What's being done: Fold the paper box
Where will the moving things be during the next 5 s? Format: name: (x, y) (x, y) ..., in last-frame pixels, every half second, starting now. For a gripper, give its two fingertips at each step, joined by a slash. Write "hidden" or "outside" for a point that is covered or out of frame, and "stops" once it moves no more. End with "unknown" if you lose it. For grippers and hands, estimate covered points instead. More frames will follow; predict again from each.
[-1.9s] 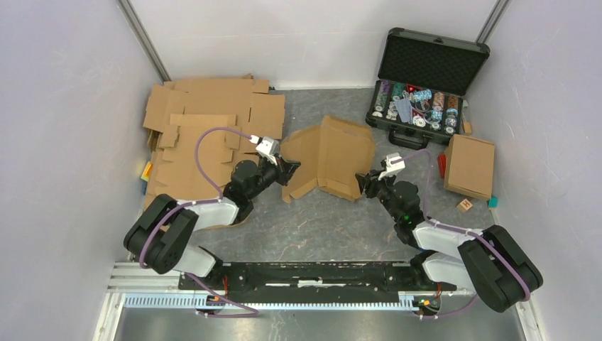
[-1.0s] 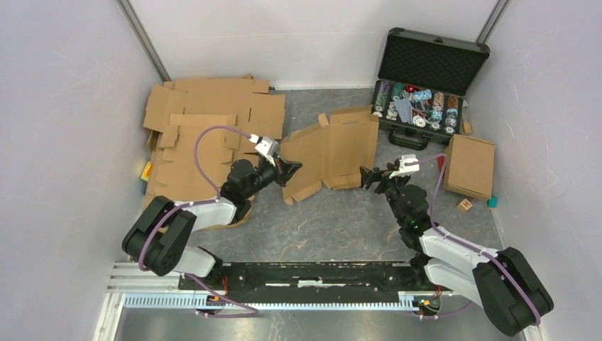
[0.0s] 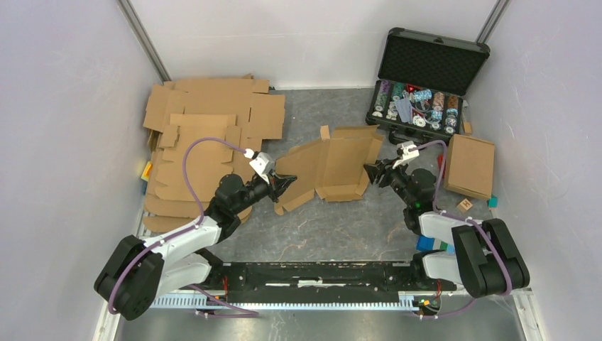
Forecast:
robot's right gripper: (365, 164)/(374, 160) (365, 164)/(365, 164) (359, 181)/(359, 181) (353, 186)/(358, 184) (348, 192)/(356, 188) (341, 201)/(353, 193) (351, 200)/(355, 198) (352, 196)/(353, 195) (360, 187)/(361, 187) (359, 187)/(360, 187) (358, 189)/(366, 187)

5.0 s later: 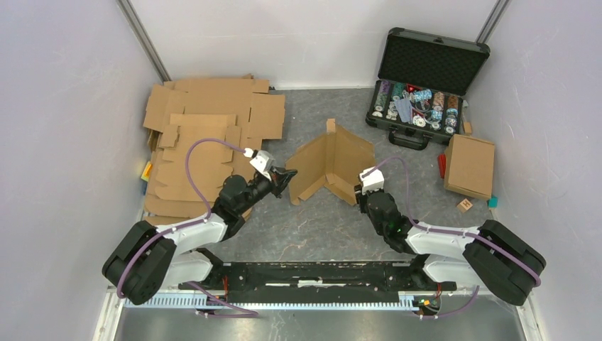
robot's right gripper: (357, 189)/(366, 186) (362, 190)/(375, 188) (371, 179)/(393, 177) (367, 166)/(386, 162) (368, 157)/(374, 155) (364, 160)/(364, 160) (363, 166)/(363, 166) (363, 168)/(364, 167) (363, 163)/(366, 162) (361, 165)/(361, 165) (360, 175)/(361, 175)

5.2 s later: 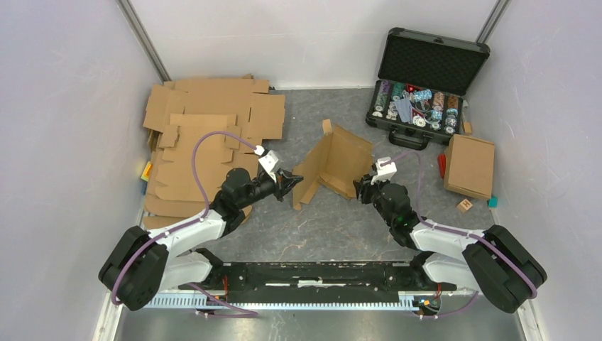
brown cardboard box blank: (333, 163) (333, 163) (334, 163) (334, 163) (334, 162) (334, 160) (333, 159) (331, 156) (330, 154) (327, 153) (325, 153)
robot's right gripper: (354, 180)/(361, 178) (350, 187)/(358, 185) (348, 191)/(357, 187) (342, 193)/(358, 186) (339, 194)/(358, 184) (343, 190)/(358, 183) (349, 184)/(356, 181) (349, 177)/(355, 175) (347, 170)/(352, 169) (347, 167)/(350, 166) (346, 166)/(348, 165)

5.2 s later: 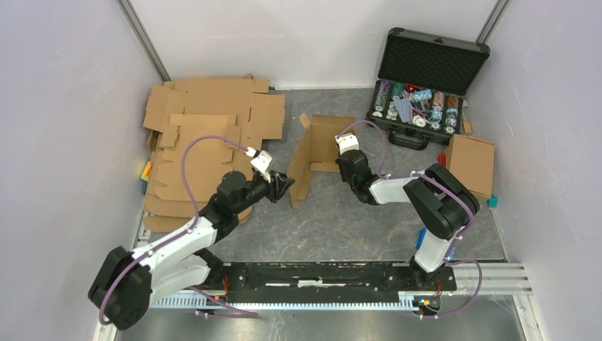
brown cardboard box blank: (324, 153) (324, 152) (324, 151) (323, 150) (320, 149) (315, 148) (309, 145) (304, 144) (304, 142) (302, 141) (298, 144)
robot's left gripper: (289, 175)/(294, 179) (277, 177)/(277, 177) (324, 200)/(324, 200) (334, 187)/(334, 187) (323, 176)/(323, 176) (324, 171)/(324, 171) (327, 164)/(327, 164) (328, 164)/(328, 164) (327, 162)/(327, 162) (325, 163)/(325, 163) (322, 165)/(322, 165)
robot's right gripper: (346, 166)/(347, 165) (346, 166)/(347, 165) (345, 166)/(346, 165) (345, 166)/(346, 165) (344, 166)/(345, 165) (343, 166)/(344, 165) (343, 166)/(344, 166) (343, 166)/(344, 166) (343, 166)/(343, 166) (341, 167)/(342, 167) (342, 182)/(357, 176)

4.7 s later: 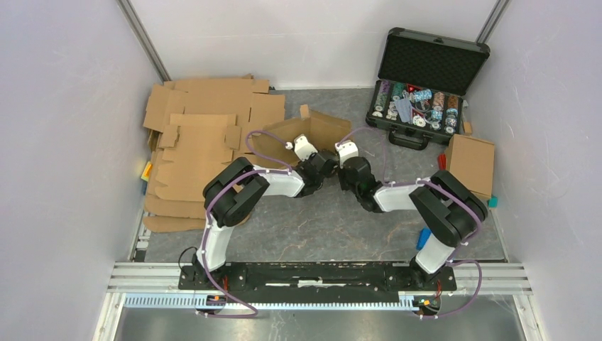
brown cardboard box blank: (301, 140) (296, 146) (294, 151) (301, 148) (306, 144) (308, 141) (310, 137) (307, 131) (308, 131) (313, 138) (318, 146)
robot's left gripper: (325, 163)/(325, 163) (320, 167)/(320, 167) (315, 177)/(315, 177) (305, 175)/(305, 175) (271, 166)/(281, 165) (265, 173)/(279, 171) (260, 174)/(274, 172) (260, 178)/(275, 175) (256, 178)/(272, 175) (256, 178)/(272, 174) (268, 201)/(282, 197)
robot's right gripper: (341, 173)/(345, 172) (341, 180)/(360, 171) (336, 176)/(354, 164) (335, 170)/(354, 157) (342, 145)/(362, 139) (333, 130)/(347, 127) (345, 136)/(349, 138) (341, 139)/(351, 141) (334, 134)/(342, 134) (345, 144)/(346, 144) (342, 184)/(355, 184)

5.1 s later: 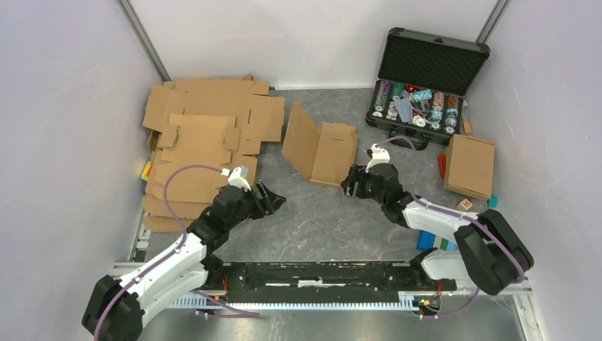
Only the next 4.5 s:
brown cardboard box blank: (320, 148) (320, 148) (321, 148) (326, 146) (333, 147) (336, 148) (336, 148) (336, 149) (334, 155) (330, 163)
robot's left gripper: (270, 202)/(284, 198) (278, 177)/(297, 173) (292, 166)/(311, 162) (308, 169)/(325, 167) (314, 171)/(331, 170) (317, 171)/(333, 170) (318, 171)/(334, 170) (312, 176)/(325, 178) (309, 176)/(319, 179) (298, 192)/(315, 200)
robot's right gripper: (343, 183)/(361, 182) (347, 164)/(368, 163) (345, 171)/(364, 171) (340, 176)/(357, 178) (340, 178)/(355, 180) (340, 178)/(354, 180) (340, 178)/(354, 180) (346, 178)/(368, 179) (355, 182)/(375, 178) (347, 179)/(369, 172)

